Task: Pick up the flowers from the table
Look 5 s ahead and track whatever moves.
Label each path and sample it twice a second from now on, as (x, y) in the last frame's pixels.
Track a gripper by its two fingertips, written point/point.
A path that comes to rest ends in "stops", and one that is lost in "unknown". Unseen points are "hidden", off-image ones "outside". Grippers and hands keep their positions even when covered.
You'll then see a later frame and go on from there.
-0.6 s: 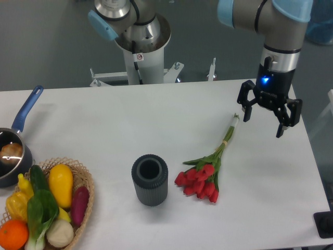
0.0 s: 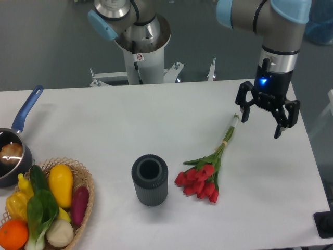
gripper: (275, 136)/(245, 122) (273, 137)/(244, 123) (275, 137)/(246, 123) (255, 142)/(230, 127) (249, 147)/(225, 131) (241, 152)/(219, 136) (240, 157)/(218, 141) (235, 160)/(214, 143) (231, 158)/(211, 141) (230, 156)/(210, 139) (230, 155)/(211, 138)

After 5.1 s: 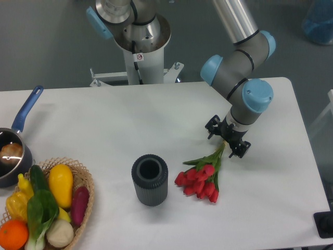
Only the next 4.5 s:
bunch of red tulips: (209, 165) (209, 165) (209, 165) (209, 164) (208, 164) (207, 164) (212, 164) (214, 168) (213, 172) (209, 173)
gripper: (230, 155)/(211, 138) (228, 153)/(212, 140) (225, 151)/(215, 143) (224, 150)/(217, 144) (225, 149)/(219, 145) (227, 149)/(221, 145) (231, 148)/(227, 145) (235, 150)/(231, 147) (239, 157)/(233, 154) (231, 160)/(224, 157)

